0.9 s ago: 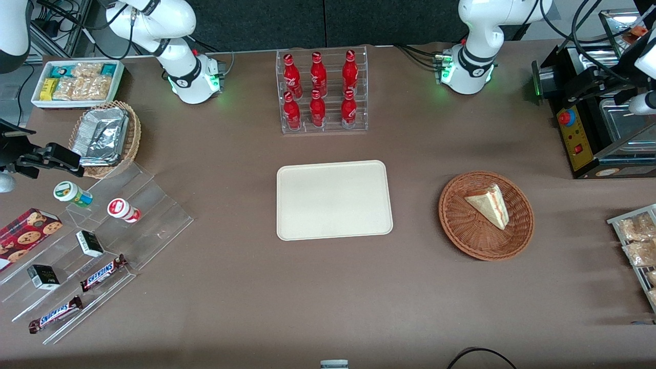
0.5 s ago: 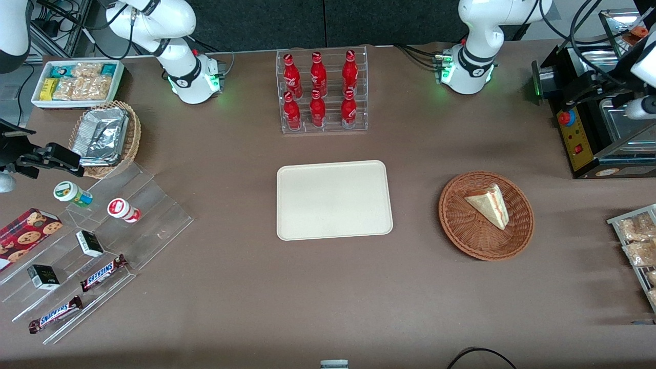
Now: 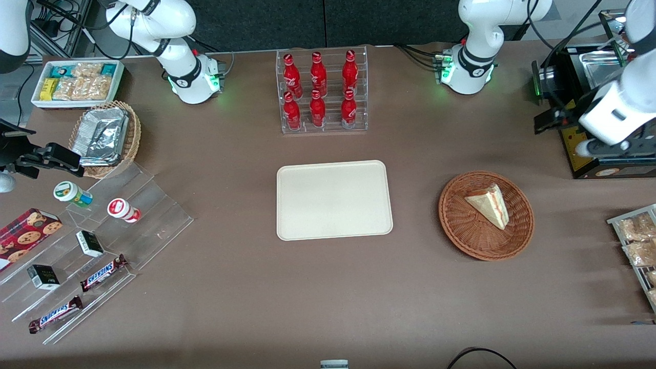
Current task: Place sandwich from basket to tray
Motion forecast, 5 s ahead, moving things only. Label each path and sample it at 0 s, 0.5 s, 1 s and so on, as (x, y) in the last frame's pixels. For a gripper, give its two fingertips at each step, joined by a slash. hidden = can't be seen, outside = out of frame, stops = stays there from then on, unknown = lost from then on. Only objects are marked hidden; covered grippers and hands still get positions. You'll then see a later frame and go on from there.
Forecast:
triangular sandwich: (490, 205) (490, 205) (490, 205) (490, 205) (490, 205) (490, 205) (493, 206) (494, 202) (440, 197) (376, 197) (342, 199)
gripper: (537, 131)/(577, 129) (512, 159)/(546, 155) (499, 181)/(527, 169) (496, 196)/(518, 179) (489, 208)/(507, 190) (480, 206)/(499, 189) (489, 203)/(496, 196) (495, 195)/(500, 192) (439, 184)/(445, 182) (368, 180)/(373, 180) (340, 191)/(345, 191)

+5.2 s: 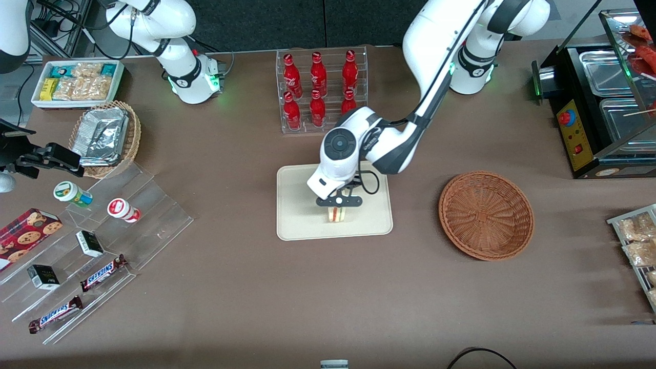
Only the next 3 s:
gripper: (336, 190)/(341, 190) (334, 190)/(339, 190) (329, 190)/(346, 189) (319, 190)/(347, 189) (332, 191)/(362, 191) (387, 207)/(420, 203) (449, 196)/(485, 194)

